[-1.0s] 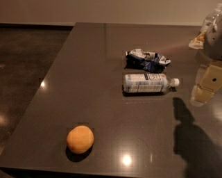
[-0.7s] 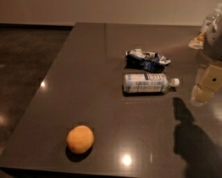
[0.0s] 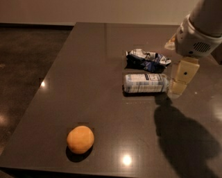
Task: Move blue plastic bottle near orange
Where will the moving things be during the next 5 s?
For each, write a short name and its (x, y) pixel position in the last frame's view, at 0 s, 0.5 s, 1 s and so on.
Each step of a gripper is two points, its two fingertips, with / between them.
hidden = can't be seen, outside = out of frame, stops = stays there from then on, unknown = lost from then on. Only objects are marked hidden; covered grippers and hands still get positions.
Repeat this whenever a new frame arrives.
blue-labelled plastic bottle: (149, 83) (149, 83) (149, 83) (150, 84) (151, 85) (147, 86) (136, 94) (123, 101) (114, 107) (110, 108) (109, 108)
robot gripper: (173, 96)/(166, 47) (164, 96)/(155, 53) (159, 100)/(147, 61) (153, 98)/(144, 70) (151, 95)/(146, 76) (148, 96)/(142, 78) (139, 104)/(131, 85) (127, 112)/(119, 92) (117, 118)/(110, 97) (112, 120)/(106, 99) (111, 120)/(105, 100)

